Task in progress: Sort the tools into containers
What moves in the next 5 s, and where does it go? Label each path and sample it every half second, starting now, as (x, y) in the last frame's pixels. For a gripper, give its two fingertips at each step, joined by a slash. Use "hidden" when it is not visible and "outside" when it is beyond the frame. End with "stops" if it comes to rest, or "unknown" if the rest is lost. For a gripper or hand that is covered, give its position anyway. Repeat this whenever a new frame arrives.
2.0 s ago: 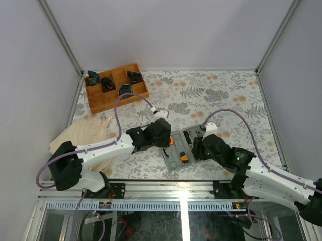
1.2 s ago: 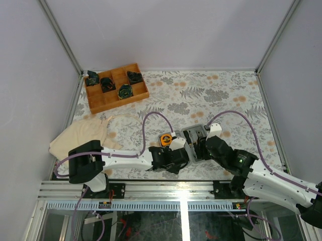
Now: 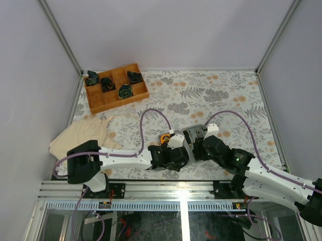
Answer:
robot's left gripper: (168, 160)/(178, 163) (159, 149)/(168, 149) (168, 159)/(171, 160) (169, 161)/(171, 161) (169, 161)/(170, 162) (170, 161)/(170, 162) (170, 162)/(170, 162) (170, 162)/(170, 163) (170, 163)/(170, 163) (172, 163)/(172, 163) (171, 157)/(174, 158)
robot's right gripper: (193, 150)/(201, 149) (184, 156)/(188, 154) (174, 160)/(177, 159) (176, 162)/(178, 162) (175, 162)/(177, 162) (175, 163)/(177, 163) (176, 164)/(176, 163) (177, 164)/(177, 164) (177, 165)/(177, 165) (175, 158)/(176, 158) (185, 152)/(192, 151)

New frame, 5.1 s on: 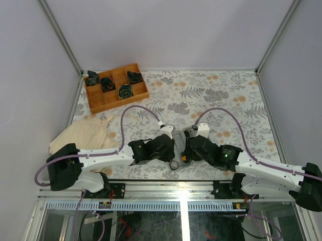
grey open tool case: (188, 147) (187, 147) (187, 147) (186, 147) (185, 146) (182, 145) (180, 146) stops
black tape roll: (174, 165) (174, 165) (174, 165) (174, 165) (172, 164) (167, 161) (164, 161) stops
robot's left gripper: (171, 154)/(174, 155) (158, 143)/(166, 143) (151, 142)/(161, 141) (150, 144)/(161, 143) (151, 147)/(161, 146) (150, 147)/(158, 146) (152, 146)/(156, 145) (153, 147)/(156, 146) (152, 149)/(154, 149) (155, 148)/(155, 148) (155, 148)/(156, 148)
robot's right gripper: (185, 152)/(194, 150) (184, 150)/(199, 146) (183, 152)/(194, 149) (187, 154)/(195, 152) (188, 155)/(194, 154) (184, 153)/(189, 153) (180, 152)/(183, 151) (180, 151)/(184, 150) (181, 152)/(184, 151) (183, 150)/(187, 150) (188, 148)/(197, 147)

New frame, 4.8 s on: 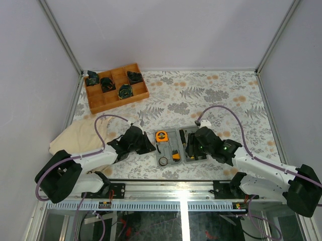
robot's right gripper: (186, 150)/(195, 149) (191, 144)/(201, 144) (194, 142)/(205, 142) (197, 143)/(210, 144) (201, 140)/(211, 143) (201, 141)/(205, 142) (201, 141)/(202, 141) (203, 142)/(204, 142) (200, 131)/(201, 131) (203, 135)/(209, 137) (197, 141)/(200, 142)

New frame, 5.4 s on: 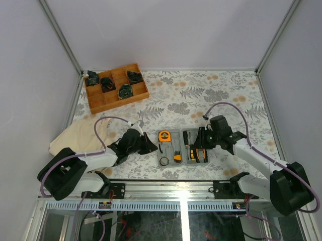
grey open tool case: (183, 147) (183, 147) (183, 147) (180, 149) (173, 147) (172, 146) (173, 147) (173, 148) stops
black tape roll: (164, 161) (164, 161) (164, 161) (161, 163) (153, 158) stops
robot's left gripper: (157, 148)/(158, 148) (158, 148)/(158, 148) (157, 148)/(158, 148) (154, 148)/(154, 148) (147, 143)/(148, 143) (146, 132)/(152, 132) (164, 146)/(170, 147) (175, 147)/(181, 148) (177, 150)/(184, 152) (181, 152)/(187, 153) (182, 153)/(184, 154)
robot's right gripper: (193, 146)/(197, 146) (190, 150)/(194, 150) (192, 149)/(194, 149) (195, 146)/(196, 146) (195, 143)/(199, 143) (196, 144)/(202, 144) (196, 134)/(200, 134) (197, 135)/(198, 135) (199, 142)/(201, 142) stops

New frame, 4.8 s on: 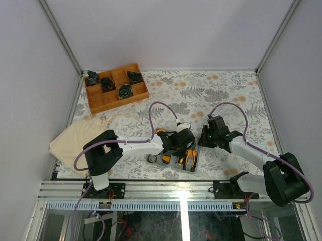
grey open tool case: (174, 150) (173, 150) (173, 151) (173, 152) (171, 153) (167, 154) (166, 154) (166, 154) (167, 154) (168, 154) (170, 156)
black tape roll: (152, 158) (151, 158) (150, 159) (151, 160) (149, 162) (146, 164) (144, 164) (144, 164) (144, 163) stops
robot's left gripper: (183, 153)/(185, 153) (180, 156)/(182, 156) (179, 158)/(182, 158) (181, 160)/(183, 160) (179, 159)/(182, 159) (175, 159)/(177, 159) (171, 159)/(175, 159) (172, 155)/(177, 156) (169, 155)/(173, 156) (167, 154)/(171, 155) (169, 156)/(173, 157)
robot's right gripper: (198, 143)/(202, 144) (198, 143)/(202, 144) (198, 143)/(202, 144) (199, 143)/(203, 144) (201, 140)/(207, 140) (202, 140)/(208, 141) (198, 140)/(205, 140) (190, 137)/(197, 136) (190, 143)/(194, 141) (195, 146)/(197, 146) (195, 147)/(199, 149)

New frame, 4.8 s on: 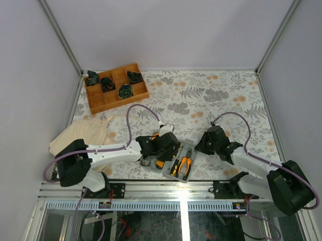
robot's left gripper: (168, 155)/(172, 156) (173, 162)/(176, 163) (176, 163)/(178, 164) (177, 161)/(179, 161) (177, 160)/(178, 161) (177, 160)/(178, 160) (177, 160)/(178, 160) (179, 160)/(180, 160) (181, 160)/(182, 160) stops
robot's right gripper: (195, 148)/(198, 149) (199, 143)/(204, 144) (200, 145)/(205, 146) (200, 145)/(205, 146) (200, 144)/(205, 145) (200, 143)/(205, 144) (195, 143)/(198, 144) (186, 145)/(187, 145) stops

